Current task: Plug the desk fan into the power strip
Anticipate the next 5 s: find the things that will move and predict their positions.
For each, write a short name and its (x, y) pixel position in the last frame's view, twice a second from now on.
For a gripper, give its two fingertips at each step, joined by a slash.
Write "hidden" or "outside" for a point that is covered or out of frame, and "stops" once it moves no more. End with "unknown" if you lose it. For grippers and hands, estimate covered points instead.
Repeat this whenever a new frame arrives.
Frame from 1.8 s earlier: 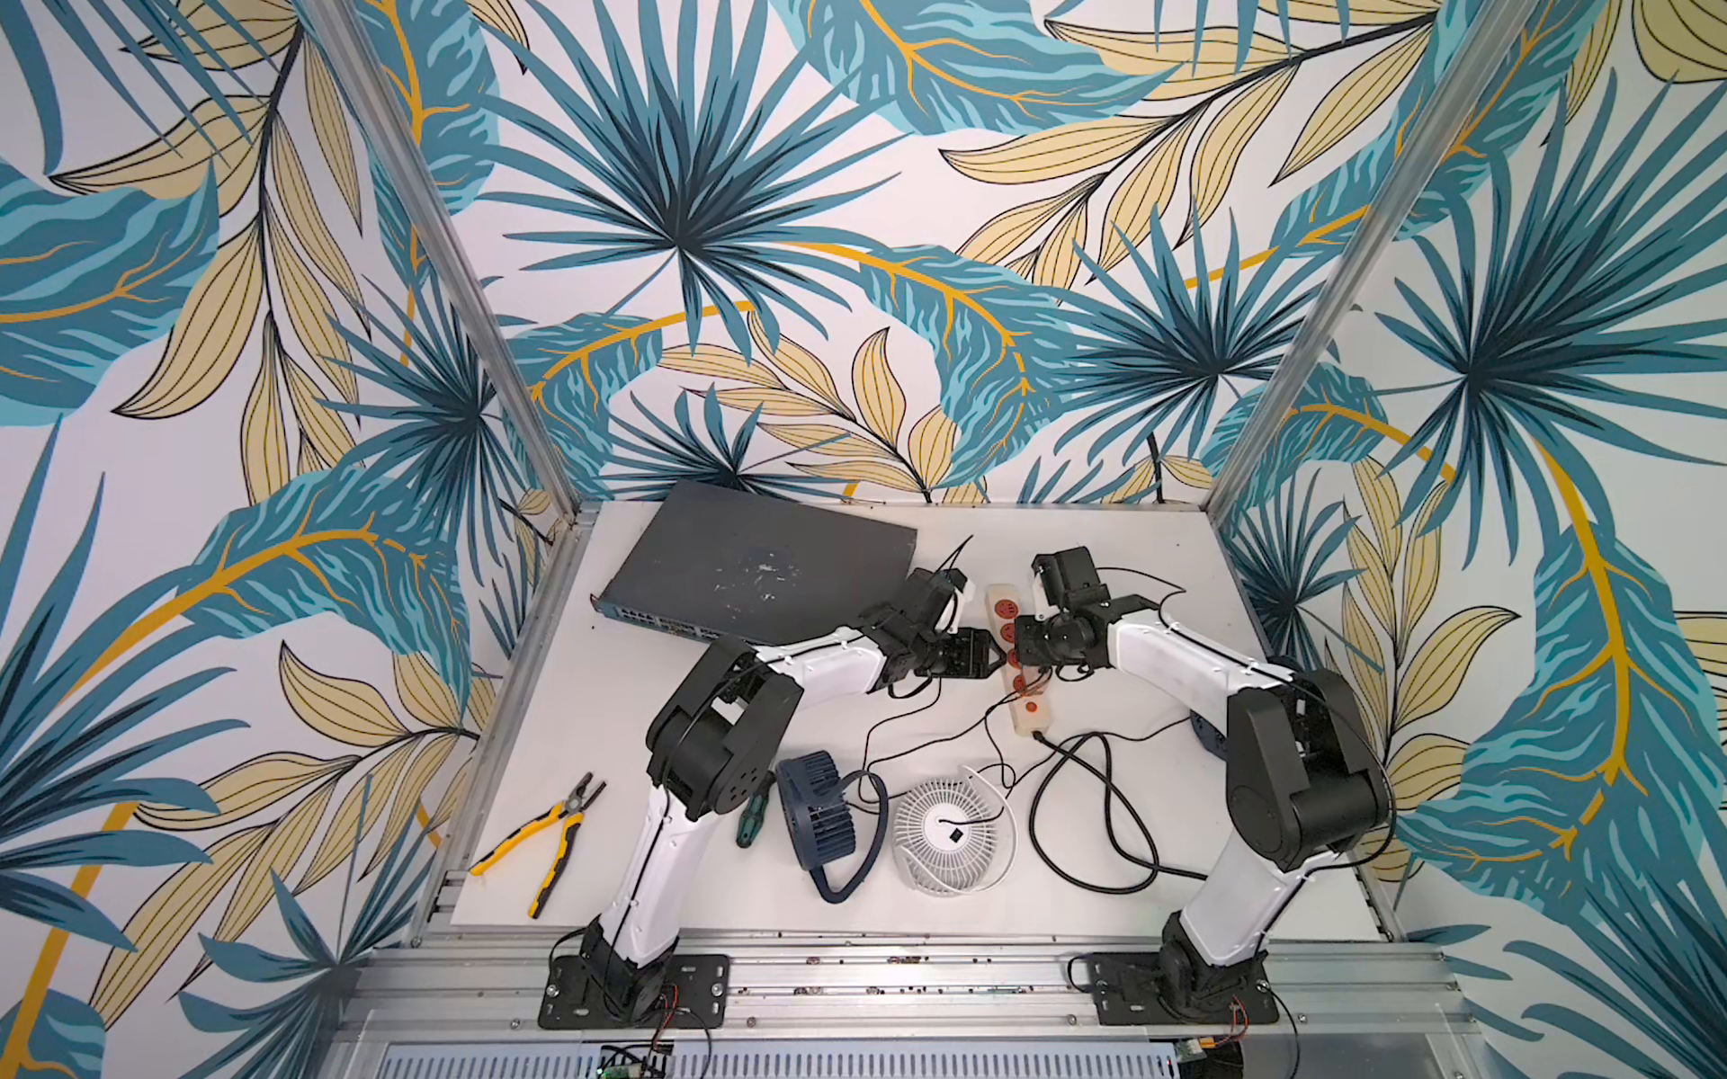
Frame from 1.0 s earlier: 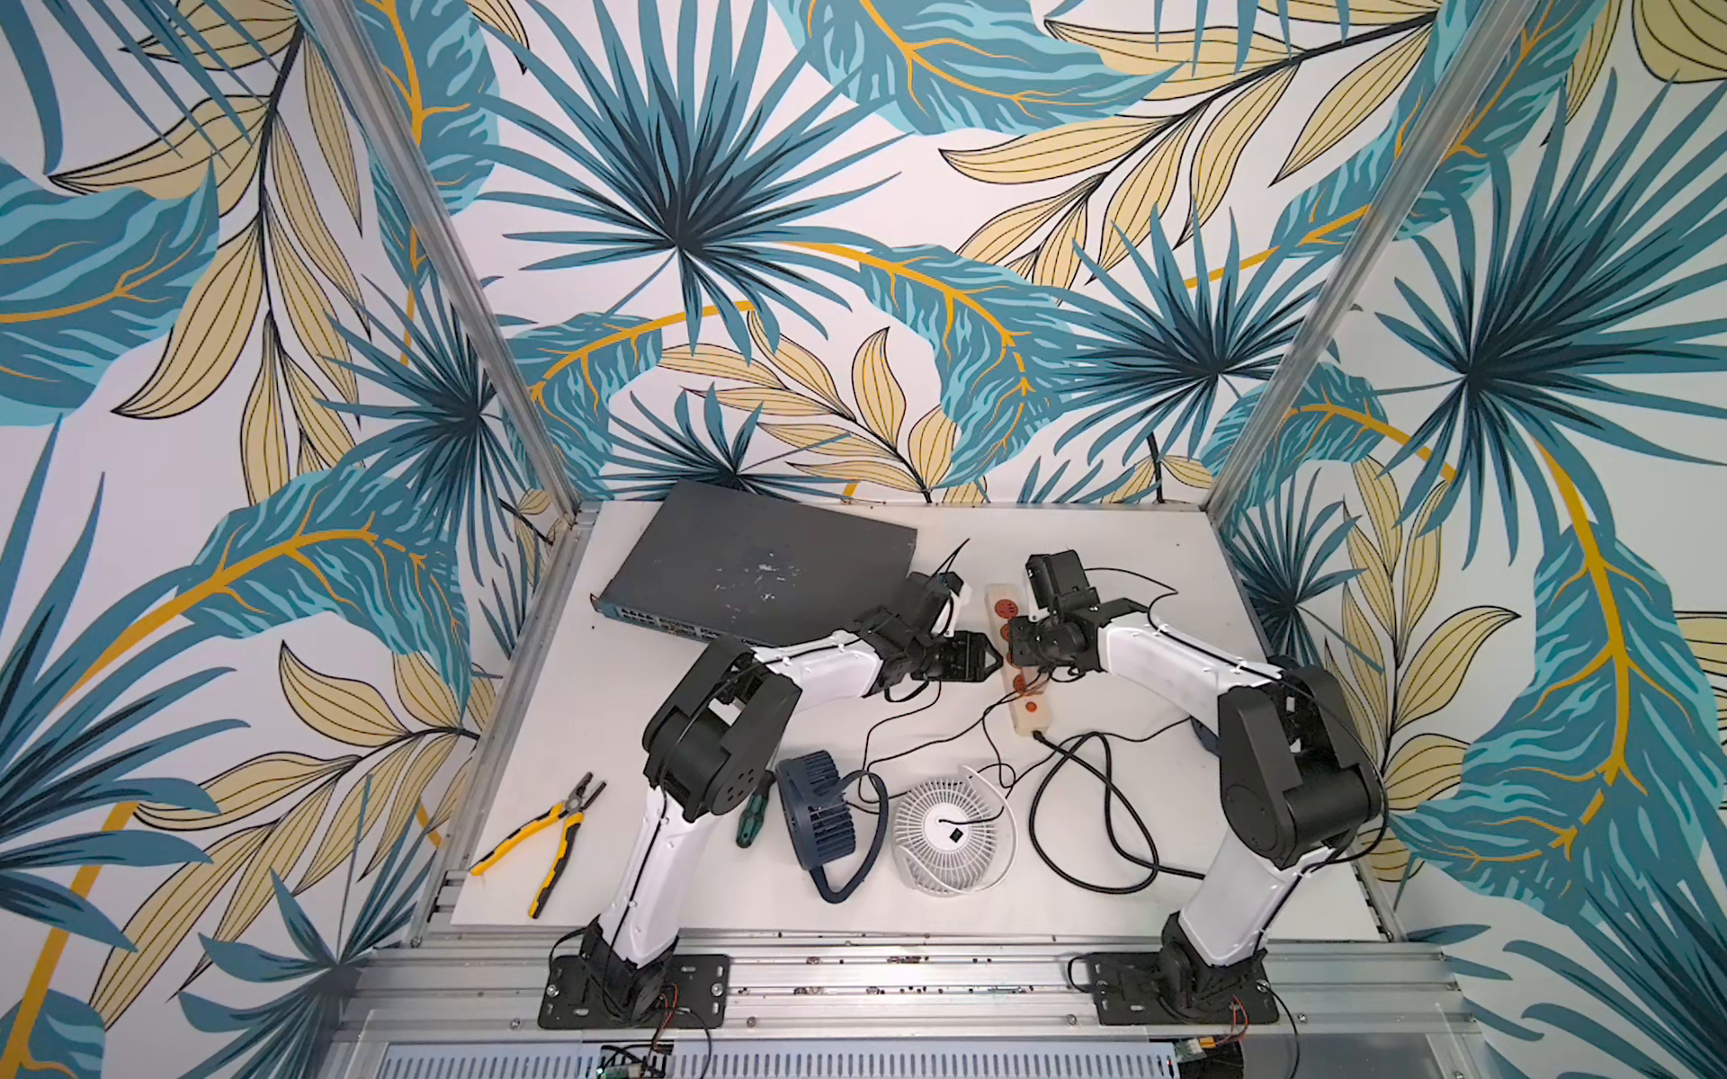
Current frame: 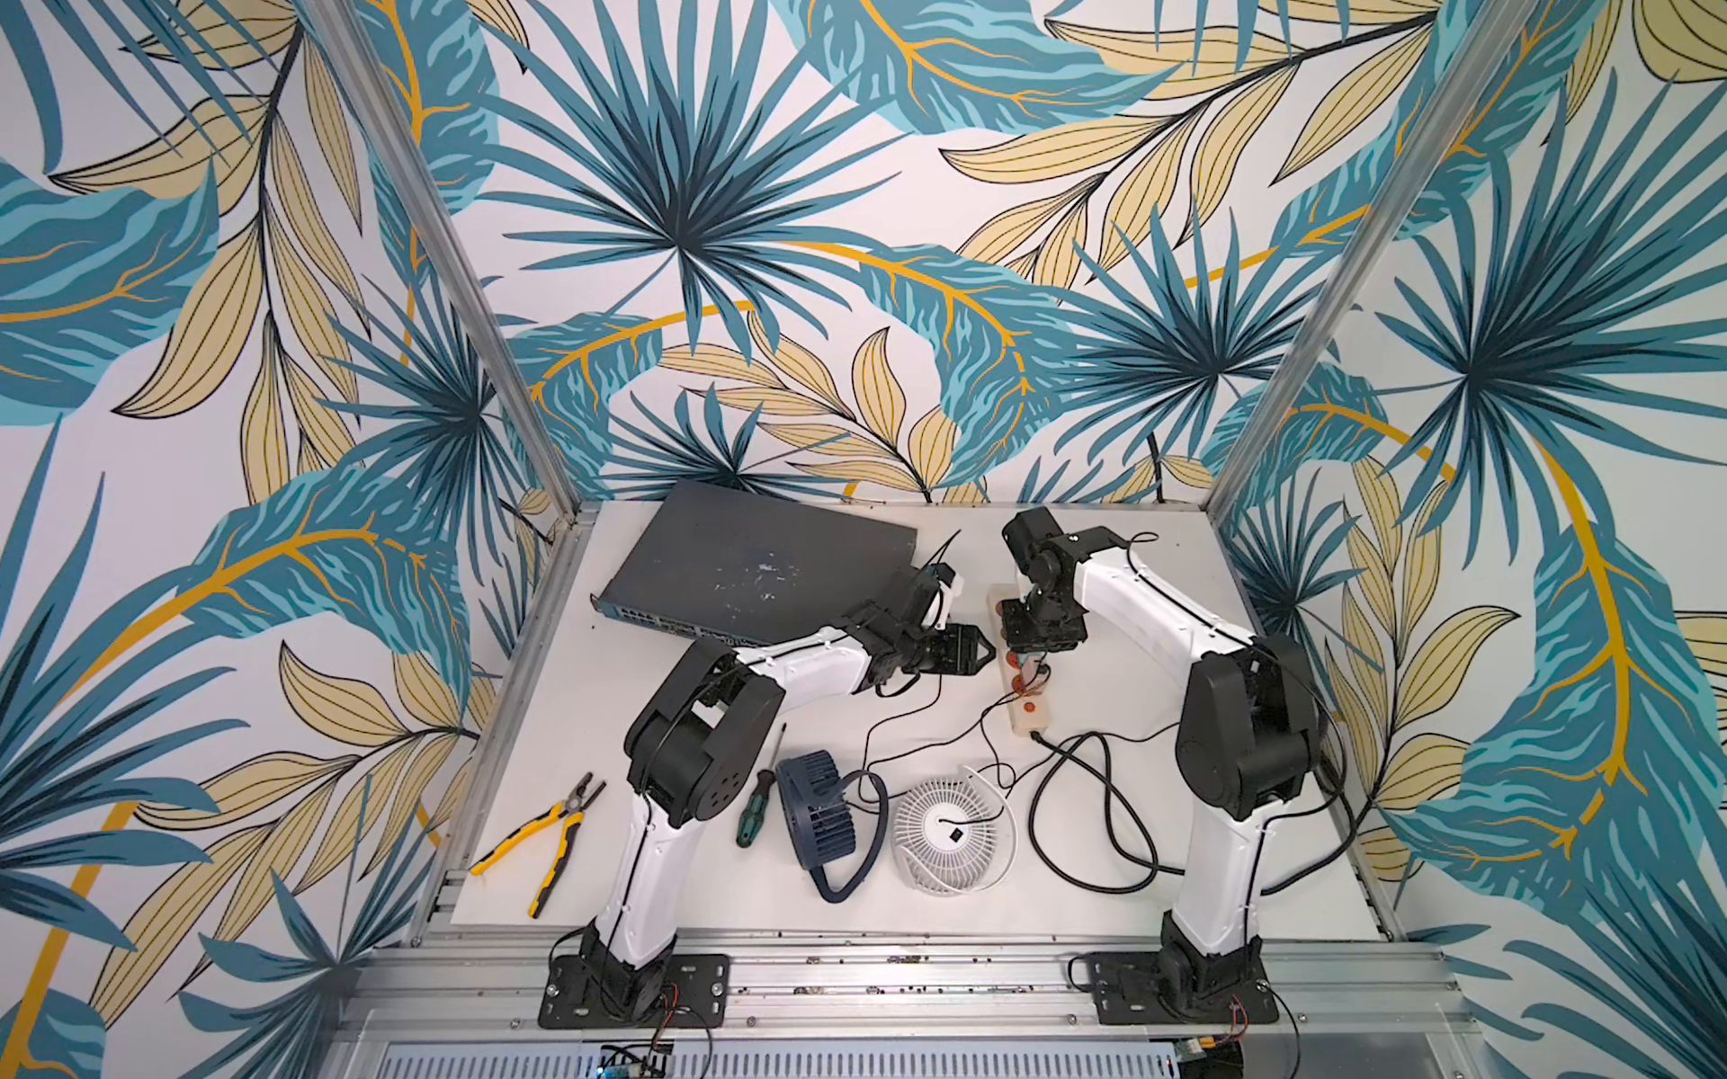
black fan cable plug: hidden hidden hidden hidden hidden hidden (942, 639) (953, 610) (970, 601) (983, 614) (988, 607)
robot's left gripper: (962, 653)/(995, 654) (961, 656)/(994, 656) (961, 656)/(994, 657) (954, 654)/(991, 655) (922, 612)/(975, 609) (920, 639)/(976, 635) (928, 631)/(959, 627) (934, 620)/(960, 611) (951, 584)/(968, 561) (971, 604)/(982, 577) (981, 605)/(991, 578)
robot's right gripper: (1015, 649)/(1042, 647) (1023, 664)/(1041, 663) (1024, 666)/(1042, 665) (1024, 664)/(1042, 663) (1018, 632)/(1085, 640) (1029, 650)/(1096, 662) (1036, 665)/(1102, 680) (1027, 657)/(1081, 680) (1007, 625)/(1050, 635) (991, 620)/(1022, 625) (982, 601)/(1005, 603)

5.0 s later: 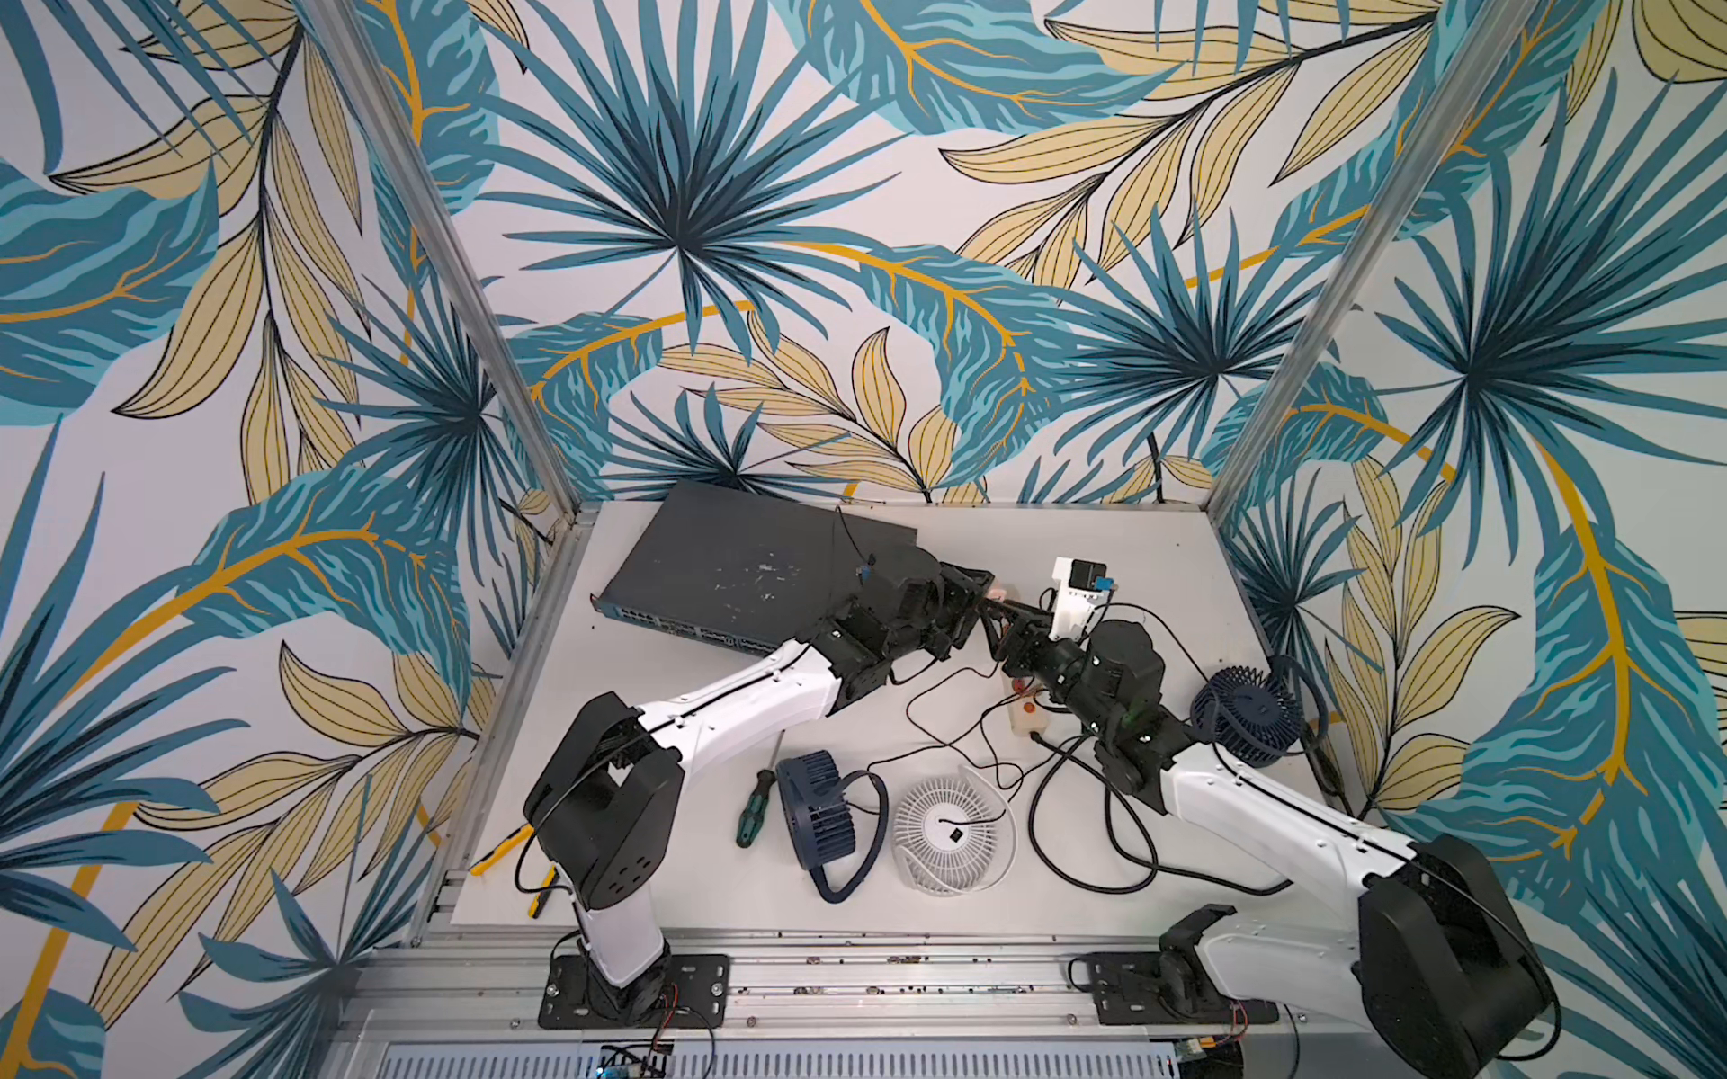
black fan cable plug: (988, 607) (991, 605) (1030, 586) (1044, 575) (1029, 584) stops
robot's left gripper: (981, 605)/(991, 578) (978, 606)/(988, 578) (914, 596)/(964, 559) (941, 638)/(986, 631) (963, 652)/(997, 648) (971, 661)/(1002, 655) stops
robot's right gripper: (982, 601)/(1005, 603) (977, 598)/(991, 598) (1048, 561)/(1067, 563) (1041, 550)/(1058, 550) (1023, 588)/(1039, 588) stops

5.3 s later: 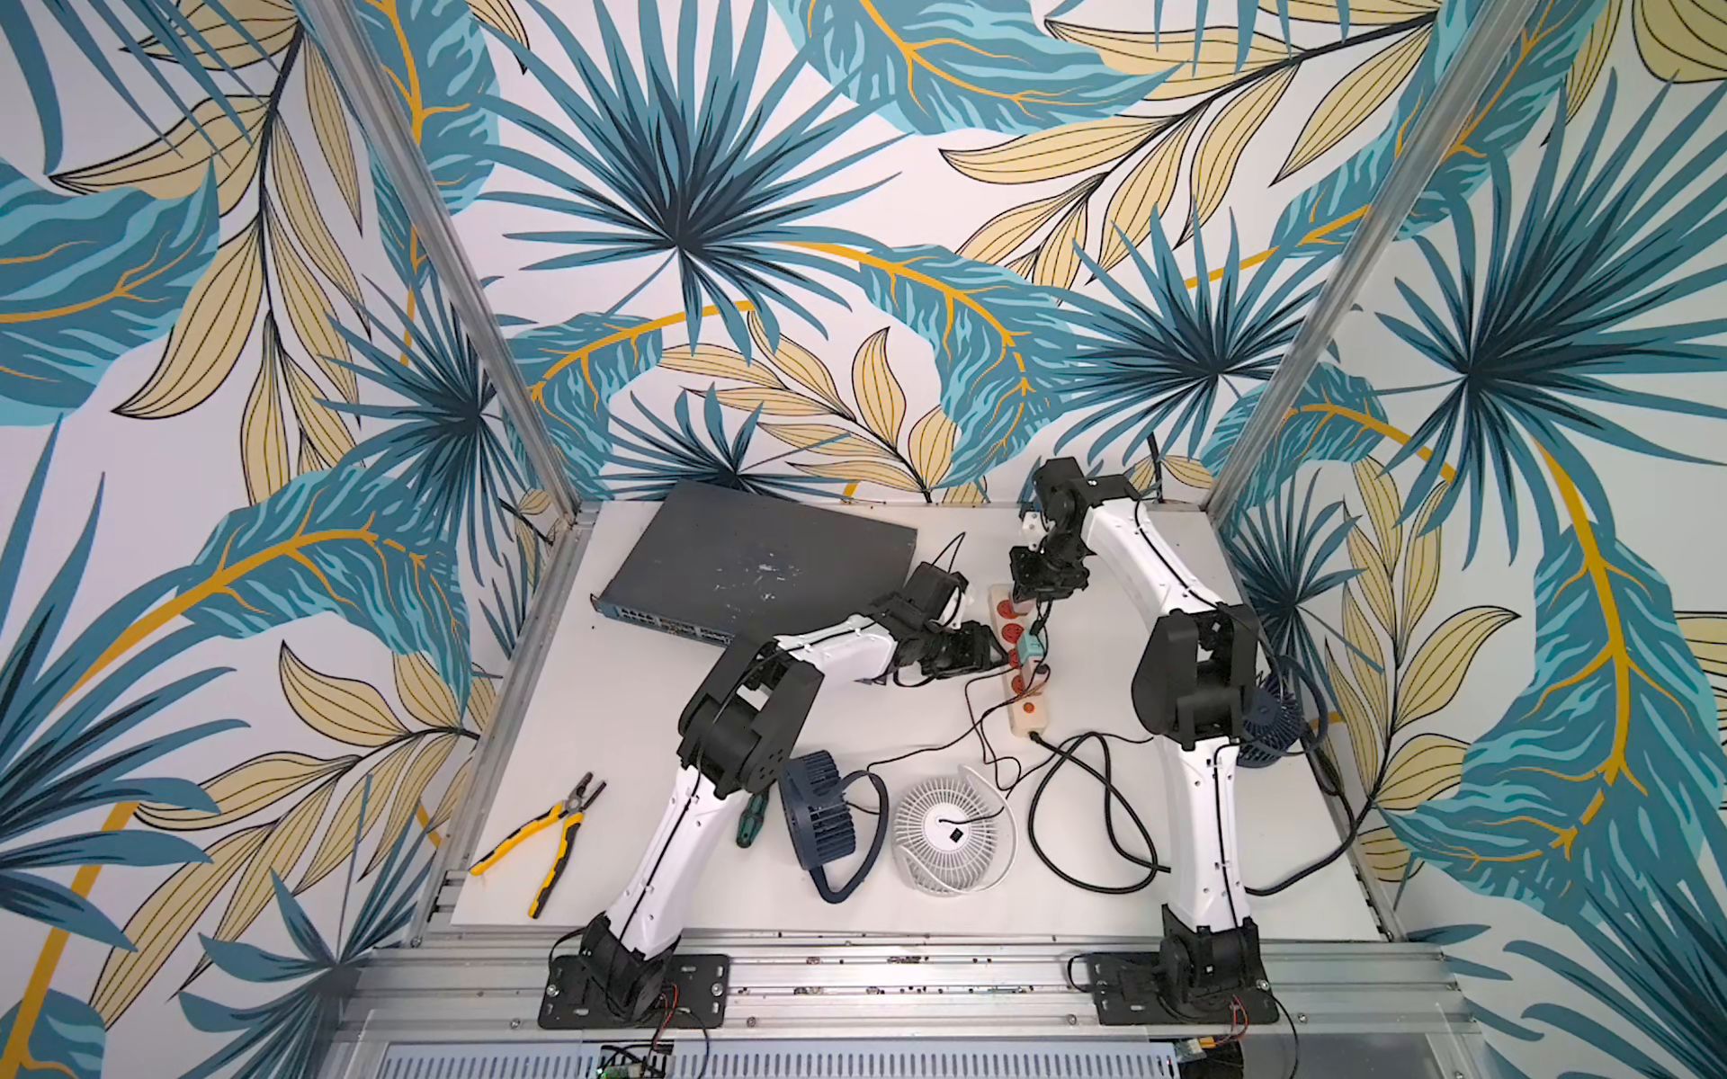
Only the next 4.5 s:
robot's left gripper: (980, 665)/(1008, 660) (980, 665)/(1008, 660) (980, 665)/(1008, 660) (980, 665)/(1008, 660) (961, 664)/(999, 661) (863, 610)/(926, 619) (641, 656)/(712, 641) (653, 654)/(721, 655) (658, 649)/(724, 653) unknown
robot's right gripper: (1015, 599)/(1032, 599) (1015, 599)/(1032, 599) (1012, 600)/(1029, 600) (1007, 607)/(1024, 606) (1005, 602)/(1024, 601) (1009, 527)/(1077, 527) (1107, 658)/(1176, 678) (1142, 660)/(1213, 684) (1141, 643)/(1212, 658) unknown

